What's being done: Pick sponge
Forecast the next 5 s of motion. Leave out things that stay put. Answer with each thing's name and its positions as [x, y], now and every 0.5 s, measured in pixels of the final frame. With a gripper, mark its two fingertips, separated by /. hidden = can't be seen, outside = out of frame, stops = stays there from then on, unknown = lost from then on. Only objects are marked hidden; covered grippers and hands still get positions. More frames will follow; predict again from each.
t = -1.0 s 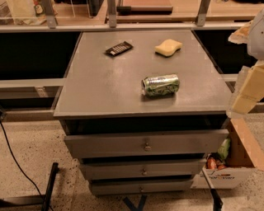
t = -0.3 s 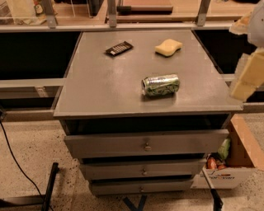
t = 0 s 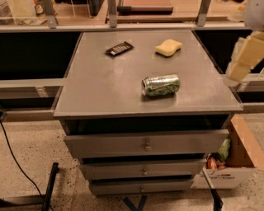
robot gripper: [228, 82]/[229, 18] [223, 67]/[226, 9] [215, 61]/[219, 15] [202, 64]/[205, 23] [197, 62]/[203, 23] [193, 60]/[202, 24] [184, 58]/[196, 29] [175, 56]/[190, 35] [164, 62]/[179, 44] [163, 61]/[178, 43] [161, 59]/[175, 42]

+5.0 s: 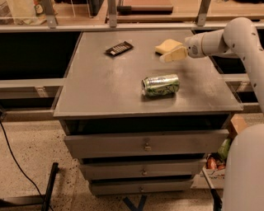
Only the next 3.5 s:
yellow sponge: [168, 47] [168, 47] [168, 47] [168, 47] [168, 47] [166, 47] [162, 47] [161, 48]
robot gripper: [161, 59]/[175, 42] [162, 56]/[177, 40] [165, 54]/[179, 40] [164, 57]/[178, 42] [160, 60]/[174, 43] [160, 57]/[172, 43] [161, 54]/[170, 43] [161, 53]/[168, 44]

